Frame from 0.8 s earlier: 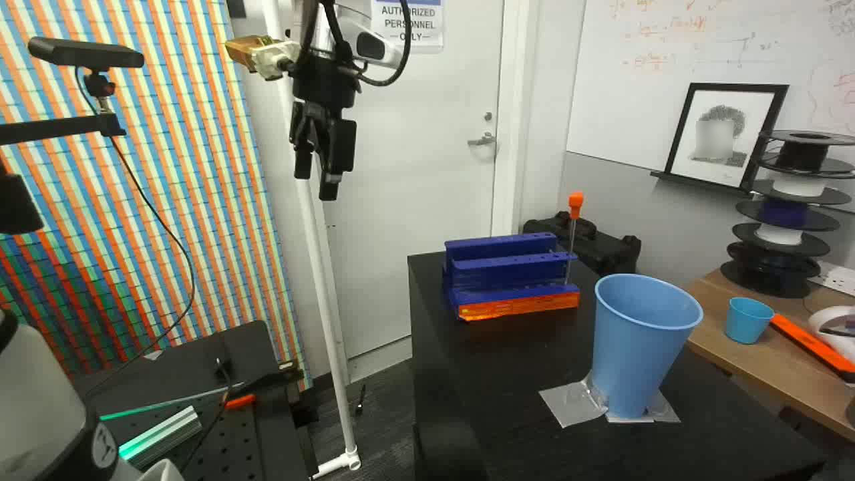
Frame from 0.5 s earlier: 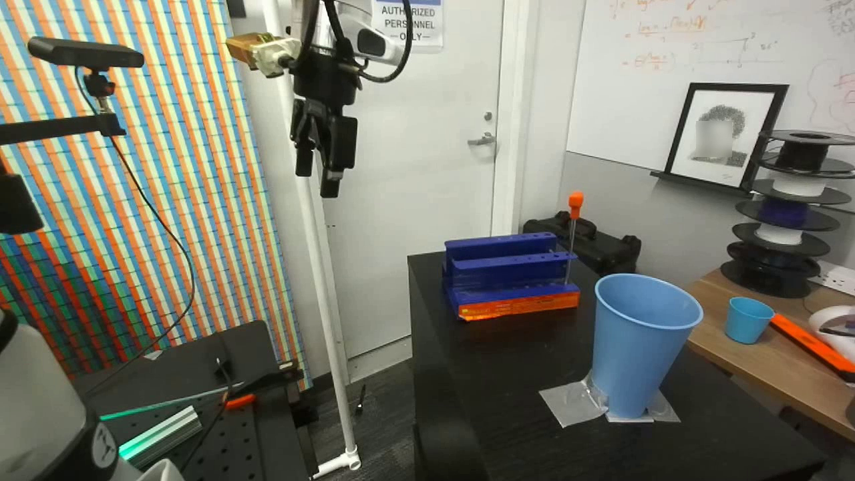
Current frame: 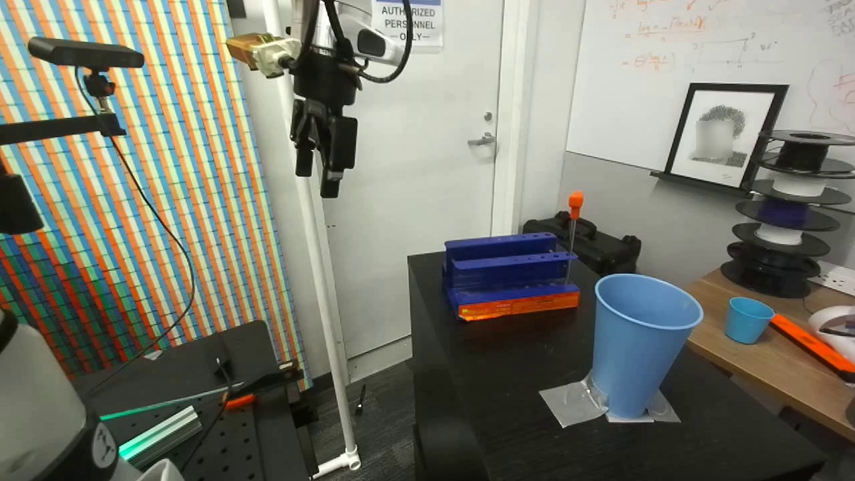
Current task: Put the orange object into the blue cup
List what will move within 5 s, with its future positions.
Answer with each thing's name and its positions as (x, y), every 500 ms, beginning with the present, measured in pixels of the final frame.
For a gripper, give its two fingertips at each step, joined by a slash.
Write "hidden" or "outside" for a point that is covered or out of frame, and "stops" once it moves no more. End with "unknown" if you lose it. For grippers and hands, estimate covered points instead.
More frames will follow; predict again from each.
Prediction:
orange T-handle hex key: (573, 230) (573, 230) (573, 230) (573, 230) (573, 230) (573, 230) (573, 230) (573, 230) (574, 223) (574, 200) (573, 110)
gripper: (329, 198)/(305, 179) (329, 198)/(305, 179) (338, 196)/(310, 181) (432, 139)/(379, 144) (549, 137)/(480, 143) (587, 156)/(524, 158) (603, 193)/(541, 188) (593, 219)/(554, 214) (580, 218)/(568, 217) (586, 191)/(572, 190) (586, 91)/(571, 94)

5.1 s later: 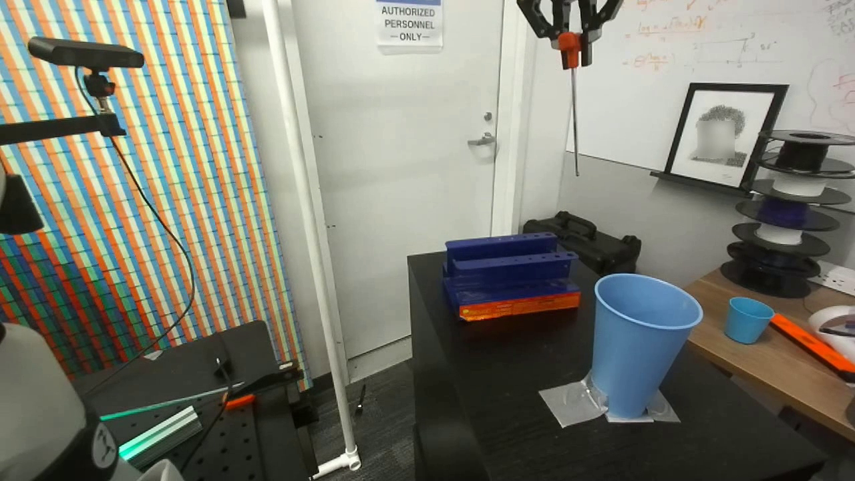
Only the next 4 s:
orange T-handle hex key: (573, 87) (587, 129) (609, 183) (627, 160) (629, 130) (631, 176) (634, 223) (629, 274) (619, 327)
gripper: (587, 68)/(571, 71) (606, 111)/(588, 113) (640, 168)/(620, 168) (658, 150)/(649, 151) (669, 120)/(658, 122) (686, 164)/(674, 164) (680, 215)/(670, 214) (673, 229)/(625, 220) (665, 100)/(571, 107)

